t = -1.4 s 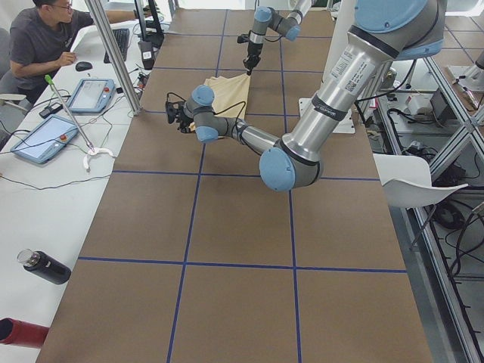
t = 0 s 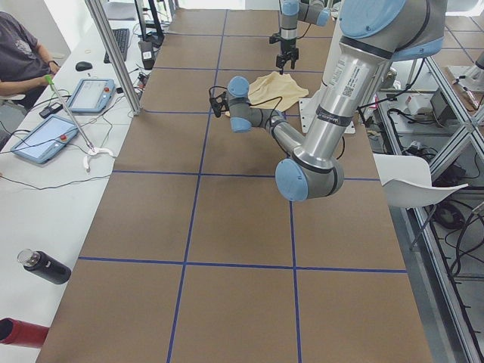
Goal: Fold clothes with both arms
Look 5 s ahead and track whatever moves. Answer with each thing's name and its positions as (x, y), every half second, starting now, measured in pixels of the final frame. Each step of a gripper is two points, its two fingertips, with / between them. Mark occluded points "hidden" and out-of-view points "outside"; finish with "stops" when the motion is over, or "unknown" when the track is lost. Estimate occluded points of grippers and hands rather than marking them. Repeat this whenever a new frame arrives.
pale yellow shirt: (269, 93) (266, 95) (263, 97) (261, 98) (261, 98) (261, 98) (252, 104) (242, 110) (234, 115) stops
robot's left gripper: (231, 116)/(227, 106) (248, 125)/(244, 116) (258, 125)/(254, 117) (261, 127)/(257, 119) (260, 126)/(258, 121) (252, 120)/(252, 120) (215, 117)/(215, 117) (186, 122)/(186, 121) (178, 128)/(177, 121) stops
robot's right gripper: (283, 75)/(292, 71) (245, 66)/(257, 63) (232, 62)/(243, 59) (230, 62)/(241, 59) (230, 62)/(241, 59) (229, 62)/(241, 58) (229, 61)/(241, 58) (234, 68)/(245, 64) (250, 87)/(262, 84) (260, 101)/(274, 99) (263, 104)/(276, 102)

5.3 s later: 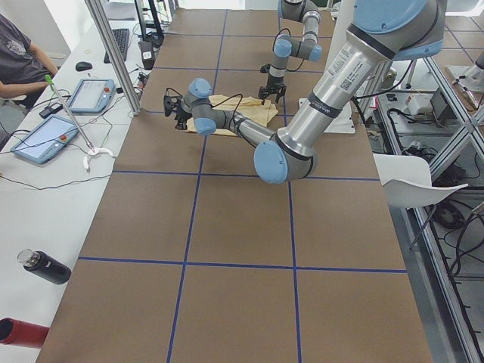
robot's left gripper: (177, 128)/(176, 120) (177, 129)/(177, 121) (177, 128)/(177, 120) (178, 127)/(177, 119) (189, 126)/(188, 118) (228, 125)/(225, 117) (261, 126)/(257, 120) (273, 129)/(268, 123) (275, 129)/(271, 124) (275, 128)/(274, 128) (280, 115)/(280, 114)
robot's right gripper: (263, 105)/(276, 103) (264, 105)/(275, 103) (263, 106)/(275, 104) (267, 107)/(268, 106) (268, 99)/(268, 99) (273, 96)/(274, 96) (274, 96)/(274, 95) (274, 95)/(274, 95) (274, 94)/(274, 94) (273, 94)/(274, 94) (274, 90)/(274, 90)

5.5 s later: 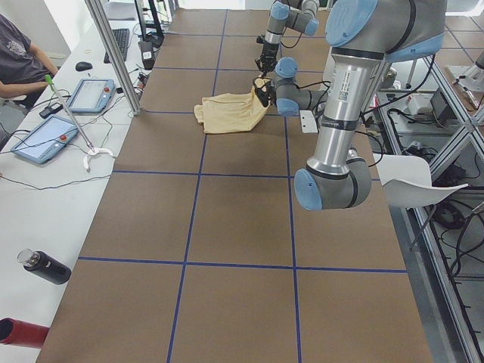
pale yellow shirt: (235, 109) (229, 110) (224, 112) (219, 113) stops
robot's left gripper: (271, 104)/(271, 104) (244, 105)/(244, 105) (217, 112)/(217, 112) (201, 122)/(201, 122) (194, 133)/(190, 120) (188, 140)/(187, 122) (185, 166)/(193, 149) (184, 206)/(199, 188) (181, 235)/(199, 215) (184, 240)/(198, 217) (187, 240)/(199, 217)
robot's right gripper: (262, 79)/(263, 79) (239, 79)/(239, 80) (221, 86)/(221, 86) (202, 92)/(203, 92) (181, 86)/(194, 85) (184, 74)/(196, 71) (198, 44)/(204, 39) (212, 23)/(213, 17) (219, 12)/(218, 7) stops

